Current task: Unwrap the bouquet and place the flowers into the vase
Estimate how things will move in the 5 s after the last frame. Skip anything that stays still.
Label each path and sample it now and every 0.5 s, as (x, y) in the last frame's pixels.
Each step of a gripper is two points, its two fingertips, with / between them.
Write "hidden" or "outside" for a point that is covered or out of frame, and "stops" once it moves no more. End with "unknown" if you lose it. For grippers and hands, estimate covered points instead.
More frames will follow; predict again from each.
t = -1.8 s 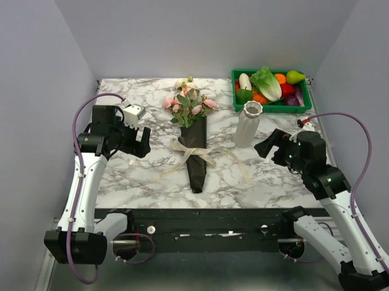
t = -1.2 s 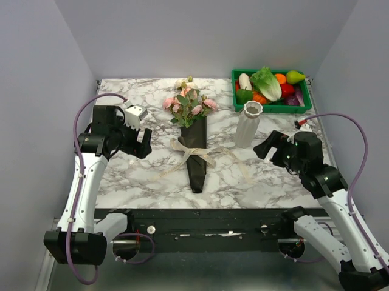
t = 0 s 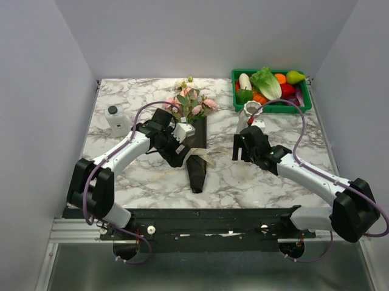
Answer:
cream ribbon: (197, 158) (197, 158) (197, 158) (198, 158) (197, 158) (196, 158) (196, 158) (196, 158) (192, 157) (194, 160) (190, 163)
robot's left gripper: (171, 152)/(181, 165) (175, 153)/(184, 165) (180, 158)/(181, 159) (175, 150)/(175, 150) (171, 156)/(171, 156) (170, 157)/(170, 157) (169, 159)/(169, 159) (167, 158)/(167, 158) (148, 151)/(148, 151) (109, 154)/(110, 154) (136, 135)/(151, 148)
robot's right gripper: (235, 153)/(253, 153) (233, 152)/(251, 151) (232, 151)/(249, 151) (216, 153)/(234, 152) (199, 149)/(214, 154) (204, 148)/(216, 154) (208, 147)/(214, 150) (208, 150)/(208, 150) (243, 153)/(243, 153) (283, 149)/(284, 150) (278, 137)/(295, 149)

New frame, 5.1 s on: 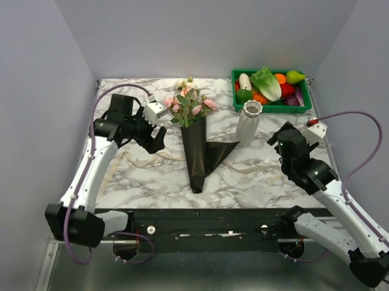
robot's left gripper: (151, 133)/(164, 146) (182, 123)/(191, 133) (188, 121)/(196, 129) (193, 130)/(194, 131) (193, 121)/(193, 121) (186, 126)/(196, 135) (183, 125)/(192, 133) (189, 129)/(190, 130) (188, 128)/(188, 128) (200, 127)/(205, 135) (181, 125)/(189, 133)
robot's right gripper: (277, 133)/(293, 144) (269, 134)/(283, 140) (269, 133)/(279, 137) (270, 134)/(274, 135) (271, 134)/(272, 134) (267, 133)/(274, 135) (265, 134)/(272, 136) (265, 134)/(271, 135) (266, 134)/(272, 135) (267, 133)/(274, 135) (266, 134)/(275, 136)

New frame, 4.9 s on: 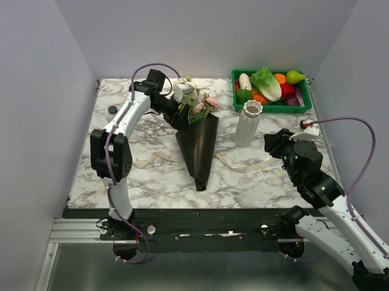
black wrapping paper: (198, 149) (198, 149) (199, 152) (200, 155) (202, 156) (208, 153) (215, 155) (221, 157) (227, 159) stops
robot's left gripper: (183, 123)/(191, 131) (180, 130)/(187, 137) (180, 137)/(182, 139) (183, 132)/(184, 134) (204, 134)/(206, 138) (223, 131)/(227, 137) (232, 134)/(236, 141) (239, 140)/(243, 149) (240, 146)/(245, 158) (194, 125)/(203, 136) (174, 126)/(185, 139)
robot's right gripper: (266, 134)/(275, 136) (265, 135)/(274, 137) (264, 135)/(273, 137) (265, 134)/(274, 137) (268, 135)/(277, 138) (269, 136)/(282, 140) (271, 136)/(285, 140) (277, 137)/(292, 142) (283, 138)/(298, 143) (246, 146)/(260, 147) (238, 148)/(244, 148)

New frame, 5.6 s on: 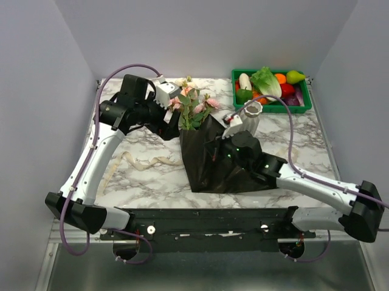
black wrapping paper: (222, 160) (210, 161) (201, 162) (201, 162) (201, 162) (201, 162) (201, 162) (205, 163) (204, 166) (202, 171) (201, 178)
robot's left gripper: (163, 122)/(178, 134) (124, 104)/(146, 110) (112, 106)/(137, 111) (149, 109)/(166, 117) (182, 128)/(192, 134) (183, 133)/(192, 138) (187, 139)/(187, 139) (192, 140)/(192, 140) (186, 176)/(186, 181) (181, 193)/(176, 204) (179, 184)/(172, 203)
robot's right gripper: (205, 144)/(205, 144) (150, 147)/(154, 144) (131, 163)/(144, 150) (194, 143)/(210, 133) (223, 140)/(239, 134) (226, 138)/(242, 133) (227, 137)/(243, 132) (230, 132)/(247, 127) (233, 124)/(251, 120) (223, 126)/(242, 122) (212, 149)/(228, 144)

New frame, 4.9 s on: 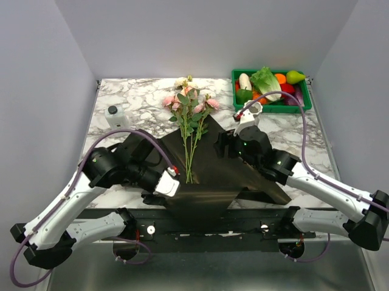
black wrapping paper: (201, 175) (199, 189) (198, 195) stops
peach rose stem: (188, 127) (188, 127) (188, 127) (188, 127) (188, 127) (187, 128) (187, 132) (203, 78) (238, 41) (279, 36) (277, 46)
robot's left gripper: (180, 190)/(172, 207) (175, 155)/(176, 176) (152, 141)/(162, 150) (147, 146)/(158, 155) stops
robot's right gripper: (214, 144)/(231, 139) (207, 163)/(223, 157) (186, 132)/(196, 130) (181, 123)/(184, 123) (184, 130)/(190, 129) (183, 131)/(188, 130) (188, 133)/(188, 133) (183, 101)/(183, 101) (245, 53)/(245, 53) (275, 50)/(275, 50) (271, 61)/(271, 61)

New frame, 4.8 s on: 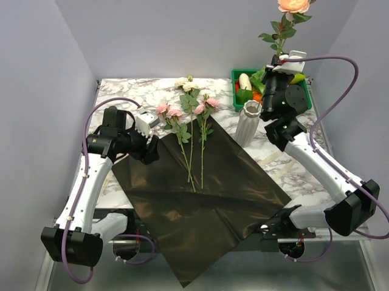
peach rose stem: (282, 41) (269, 55) (258, 81) stops
robot's right gripper: (276, 55)/(276, 55) (260, 72)/(263, 72) (250, 86)/(262, 86) (203, 121)/(213, 119) (185, 131)/(194, 129) (186, 129)/(192, 128) (191, 130)/(197, 129) (192, 132)/(198, 131) (190, 131)/(196, 130) (189, 131)/(193, 130) (193, 132)/(193, 132)

